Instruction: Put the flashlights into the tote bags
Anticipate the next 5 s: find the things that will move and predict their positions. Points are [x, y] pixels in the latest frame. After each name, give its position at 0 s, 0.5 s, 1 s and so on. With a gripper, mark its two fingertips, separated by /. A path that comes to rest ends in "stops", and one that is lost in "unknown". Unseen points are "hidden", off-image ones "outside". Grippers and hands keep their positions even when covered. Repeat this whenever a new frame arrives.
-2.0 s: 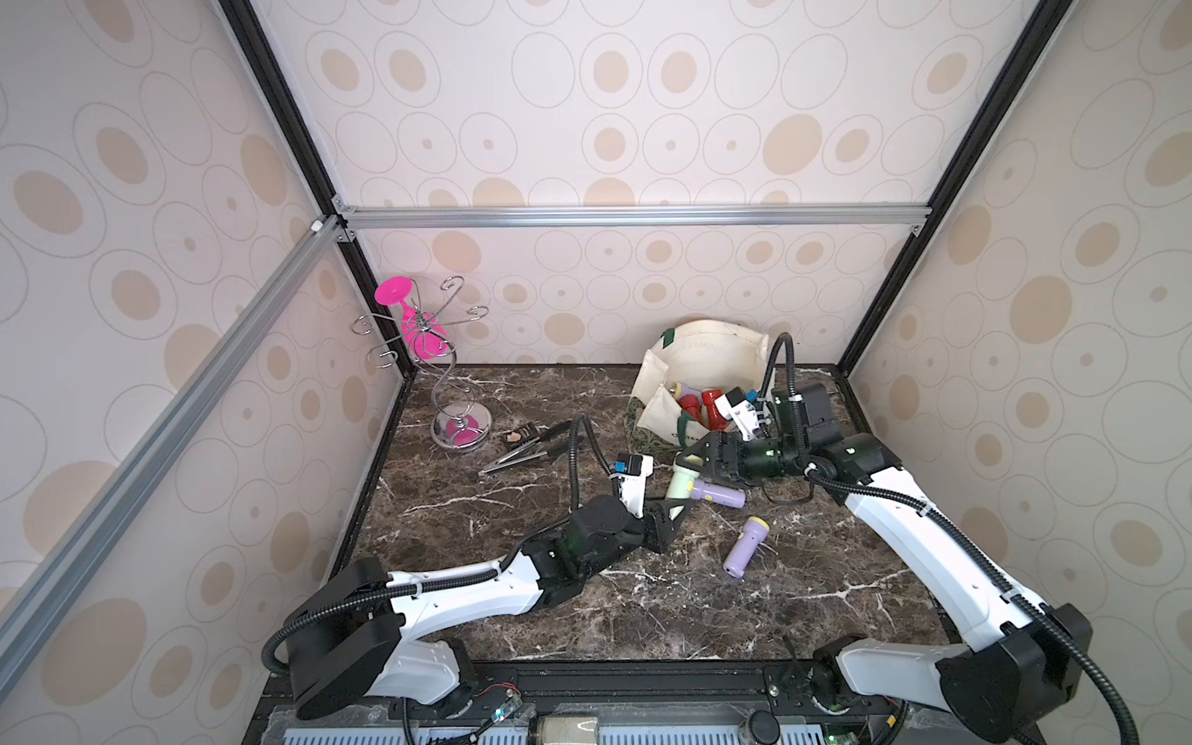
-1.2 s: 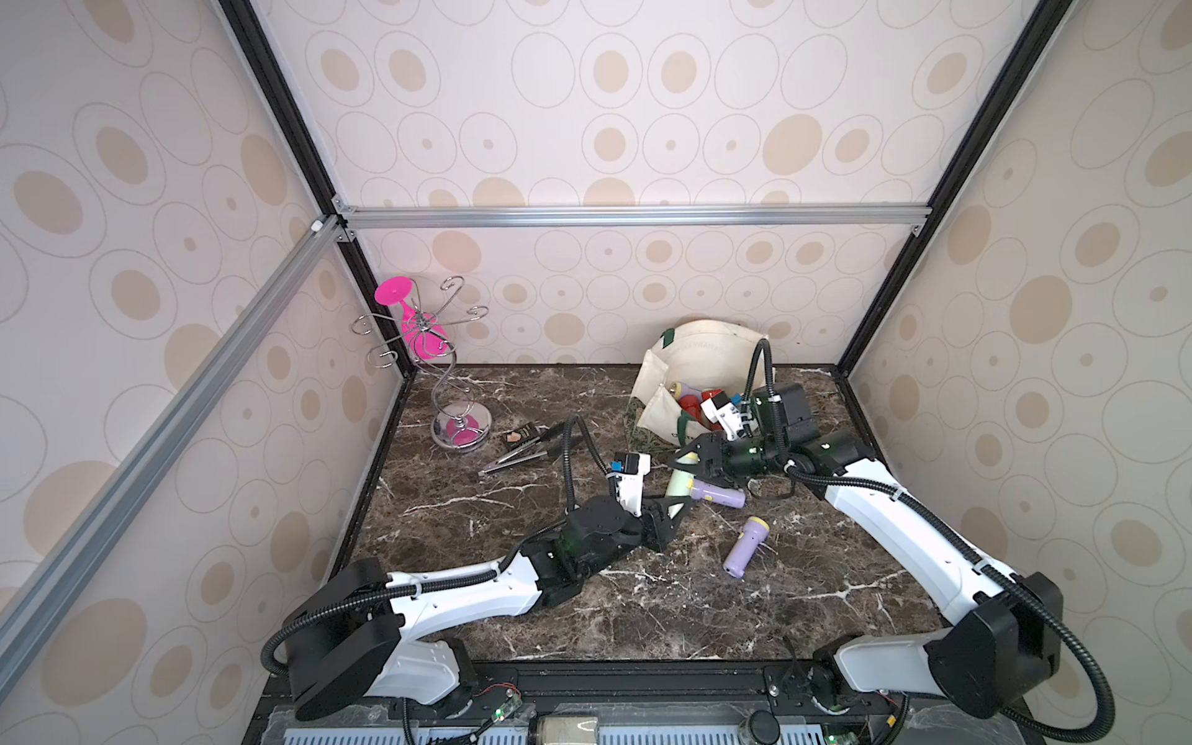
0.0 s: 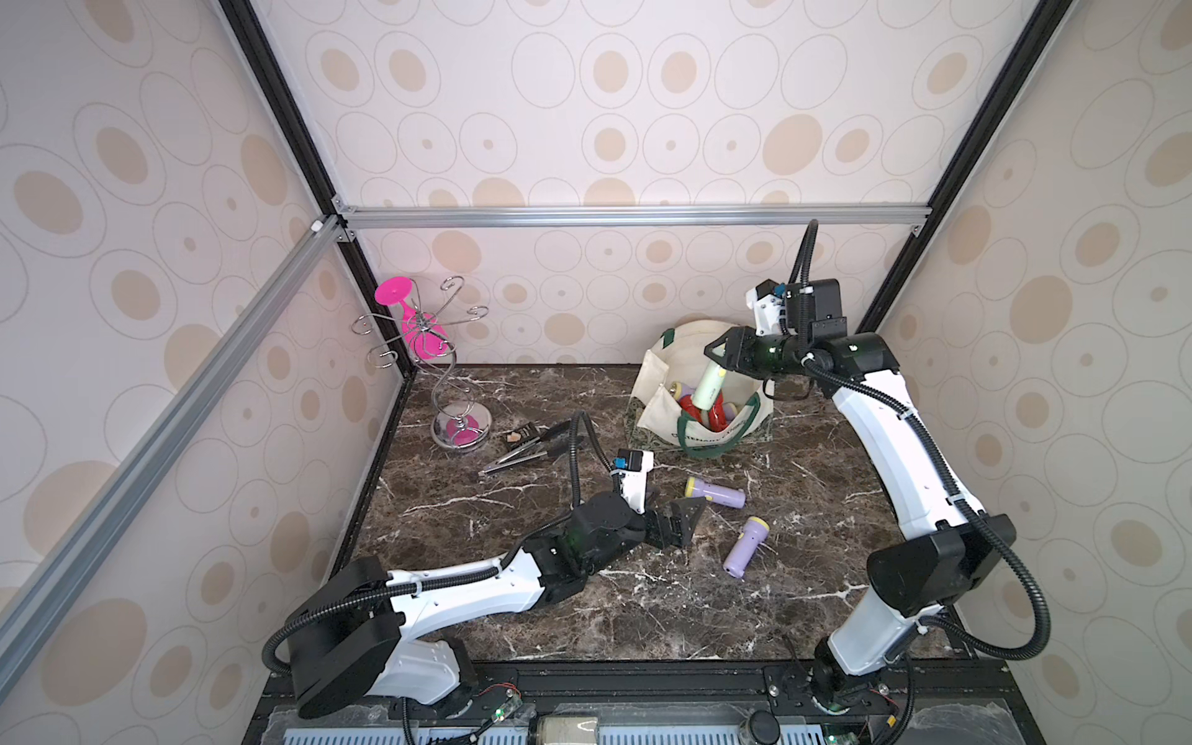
light green flashlight: [712, 380] [710, 367] [693, 367] [691, 373] stops
robot's left gripper: [664, 494]/[703, 502] [692, 451]/[734, 461] [672, 452]/[714, 460] [659, 461]/[701, 469] [641, 455]/[684, 460] [652, 487]/[692, 496] [707, 530]/[742, 543] [727, 541]/[759, 553] [727, 549]/[757, 561] [732, 554]/[755, 565] [721, 559]/[737, 567]
robot's right gripper: [706, 352]/[722, 357] [703, 341]/[720, 345] [685, 342]/[702, 345] [683, 353]/[699, 355] [688, 342]/[713, 345] [713, 311]/[742, 316] [724, 376]/[754, 384] [733, 399]/[763, 408] stops

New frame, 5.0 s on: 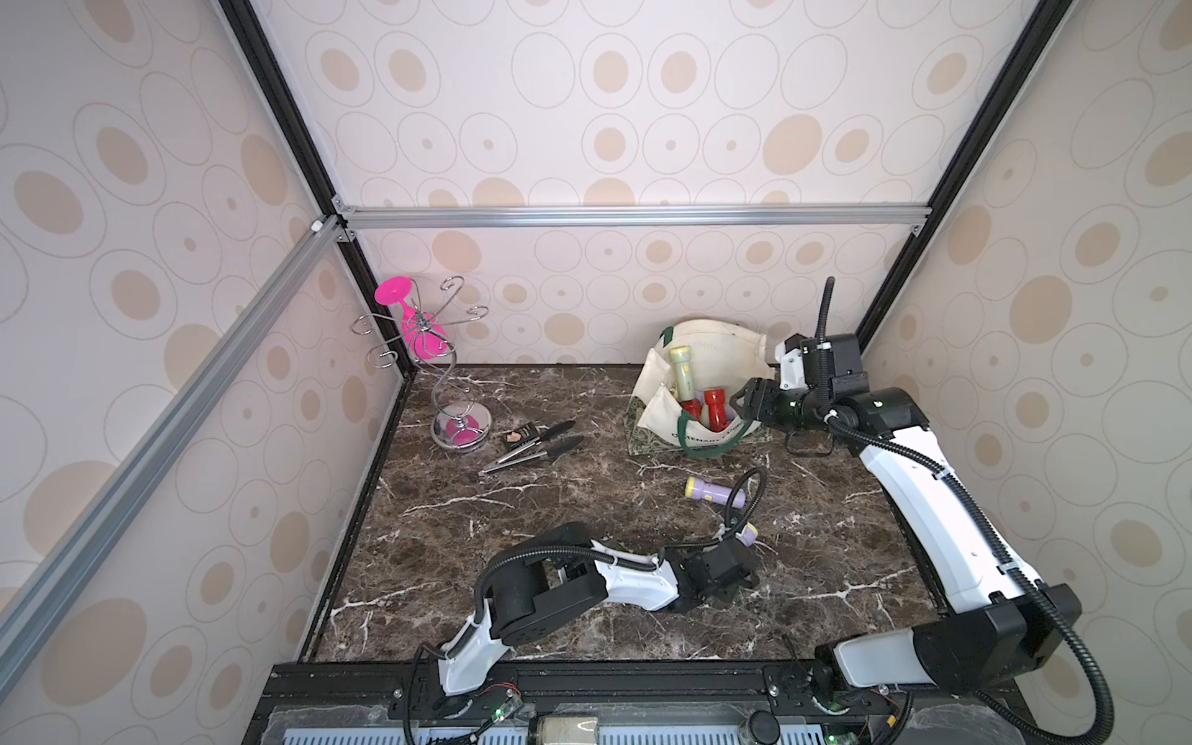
purple flashlight: [738, 549] [719, 523] [685, 469] [677, 467] [668, 465] [665, 462] [674, 430] [696, 382] [704, 373] [709, 374] [709, 386]
robot's left gripper: [721, 559]/[737, 567] [706, 541]/[722, 547] [679, 489]/[695, 492] [663, 473]/[679, 475] [661, 475]/[677, 476] [660, 477]/[676, 479] [636, 476]/[680, 481] [628, 490]/[672, 497] stops
robot's right gripper: [732, 401]/[759, 410] [722, 401]/[747, 409] [683, 411]/[704, 418] [653, 430]/[671, 437] [652, 444]/[662, 448] [652, 446]/[663, 450] [658, 417]/[671, 420] [685, 357]/[701, 363] [703, 343]/[720, 348] [699, 353]/[716, 357] [698, 367]/[714, 370]

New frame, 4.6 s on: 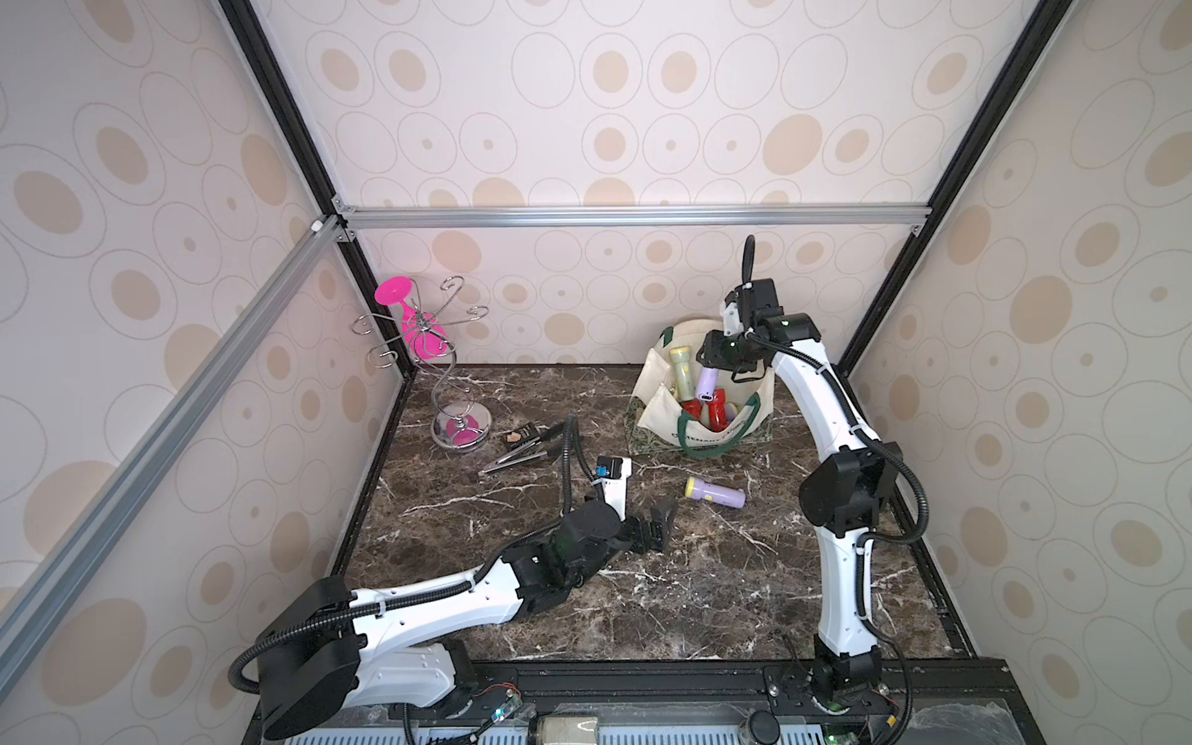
light green flashlight: [683, 372] [683, 374] [682, 377] [698, 387] stops
purple flashlight: [710, 374] [708, 390] [706, 408] stops
robot's right gripper: [698, 357]/[715, 360] [698, 367]/[714, 370] [693, 355]/[720, 360] [702, 342]/[731, 347] [714, 394]/[744, 399] [721, 456]/[752, 457] [703, 485]/[729, 483] [699, 481]/[723, 483] [705, 484]/[730, 486] [739, 472]/[759, 489] [731, 460]/[749, 477]

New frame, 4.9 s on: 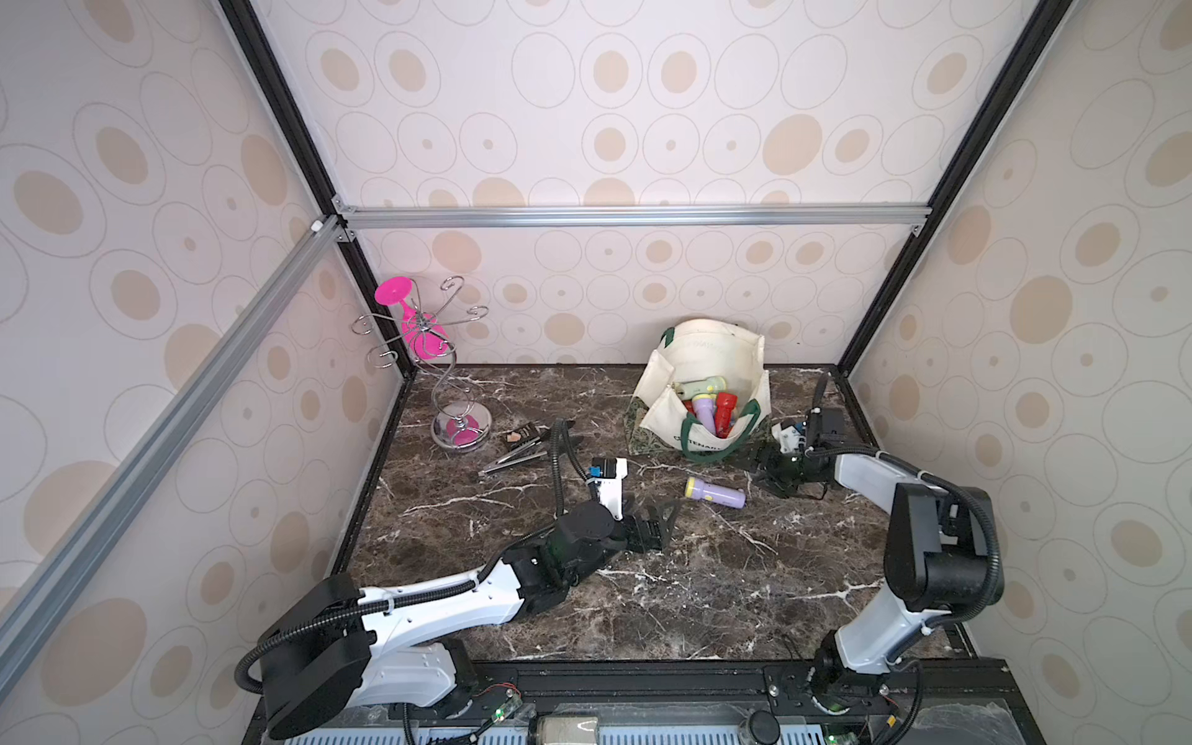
purple flashlight: [715, 494] [712, 495] [698, 512] [686, 529] [682, 531] [684, 532] [687, 522] [691, 501] [706, 421] [717, 367] [712, 362]
robot's left gripper: [639, 500]/[678, 503] [638, 500]/[676, 502] [633, 509]/[671, 509] [625, 523]/[661, 520] [615, 523]/[649, 519] [606, 524]/[639, 519] [605, 524]/[638, 519] [603, 522]/[638, 518] [642, 482]/[679, 490] [671, 438]/[713, 452] [676, 425]/[719, 436]
robot's right gripper: [733, 463]/[752, 480] [717, 474]/[735, 490] [705, 507]/[721, 520] [689, 535]/[708, 541] [682, 549]/[705, 547] [679, 551]/[699, 543] [684, 554]/[697, 547] [689, 528]/[703, 521] [698, 449]/[714, 446] [704, 392]/[720, 393] [695, 369]/[710, 370]

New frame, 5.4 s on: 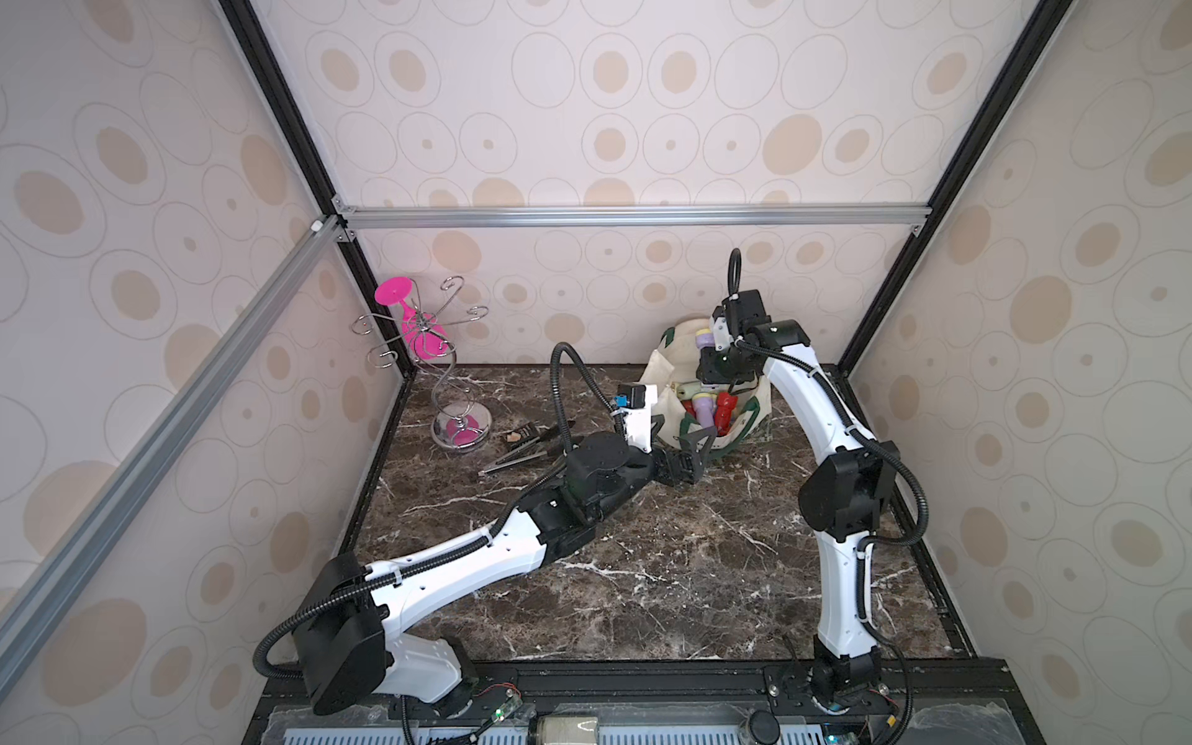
purple flashlight: [708, 358] [713, 366] [721, 389] stops
robot's left gripper: [669, 421]/[712, 431] [661, 418]/[705, 425] [652, 418]/[695, 425] [613, 439]/[659, 444] [567, 463]/[615, 467] [524, 477]/[575, 472] [472, 487]/[525, 475] [462, 505]/[512, 493] [464, 488]/[513, 478] [471, 463]/[519, 455] [480, 439]/[526, 434]
robot's right gripper: [699, 375]/[713, 375] [701, 385]/[715, 385] [700, 377]/[723, 377] [712, 356]/[744, 356] [736, 402]/[776, 399] [755, 439]/[805, 439] [785, 468]/[836, 476] [785, 496]/[836, 501] [780, 494]/[829, 499] [768, 475]/[814, 479] [762, 466]/[806, 469]

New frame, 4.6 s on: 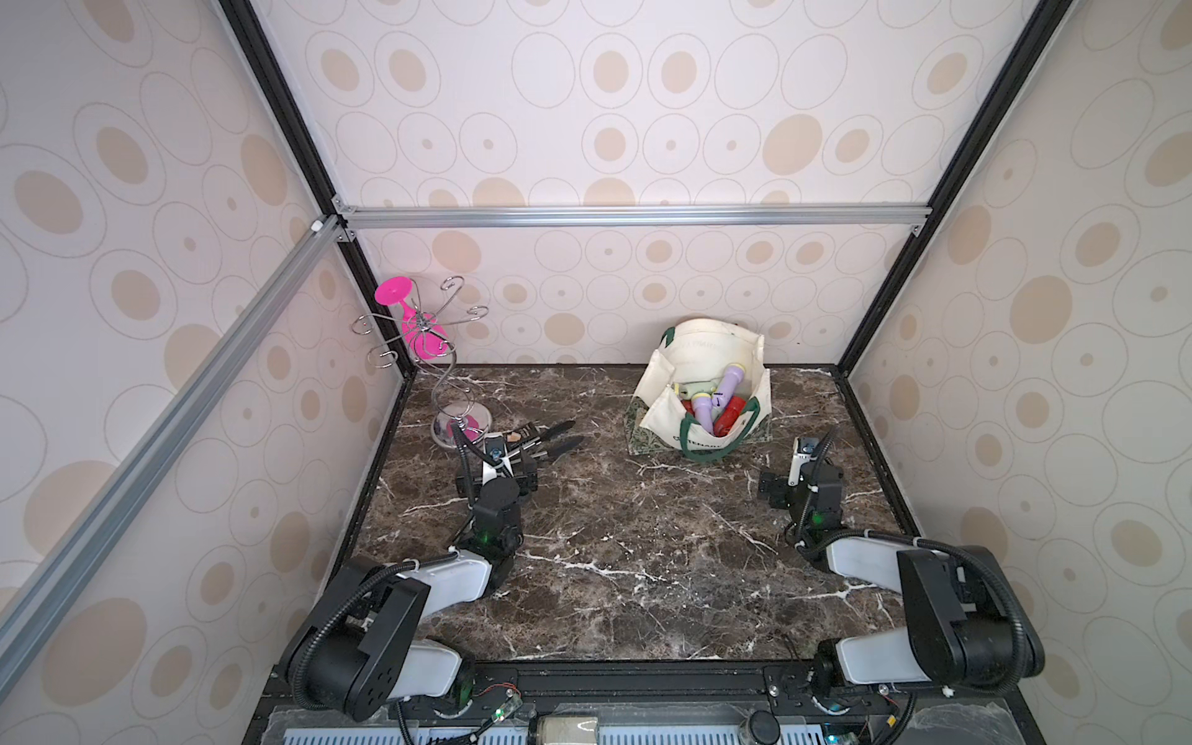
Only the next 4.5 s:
robot's left gripper: [474, 457]/[521, 449] [481, 436]/[528, 431] [472, 441]/[520, 436] [454, 450]/[503, 445] [451, 468]/[498, 464] stops

